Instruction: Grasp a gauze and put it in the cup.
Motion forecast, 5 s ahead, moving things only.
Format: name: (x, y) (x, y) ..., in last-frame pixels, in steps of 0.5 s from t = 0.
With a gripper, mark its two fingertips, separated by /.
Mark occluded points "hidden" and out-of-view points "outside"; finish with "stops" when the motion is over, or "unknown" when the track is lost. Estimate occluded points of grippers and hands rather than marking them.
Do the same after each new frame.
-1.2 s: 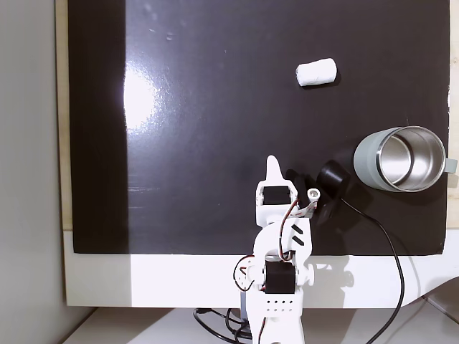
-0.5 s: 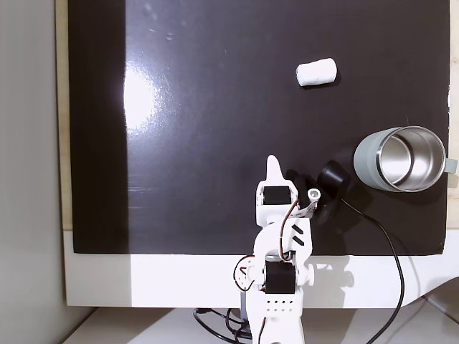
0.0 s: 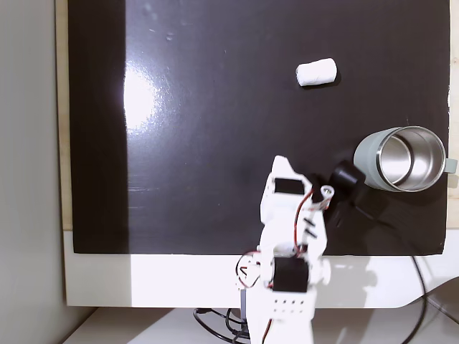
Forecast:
gripper: (280, 156)/(280, 156) (305, 128)/(305, 128) (311, 116)/(316, 82) (324, 98)/(328, 59) (318, 96)/(320, 60) (306, 95)/(307, 65) (308, 95)/(309, 91) (314, 87)/(315, 82) (319, 89)/(319, 83) (394, 135)/(397, 130) (418, 155)/(422, 150)

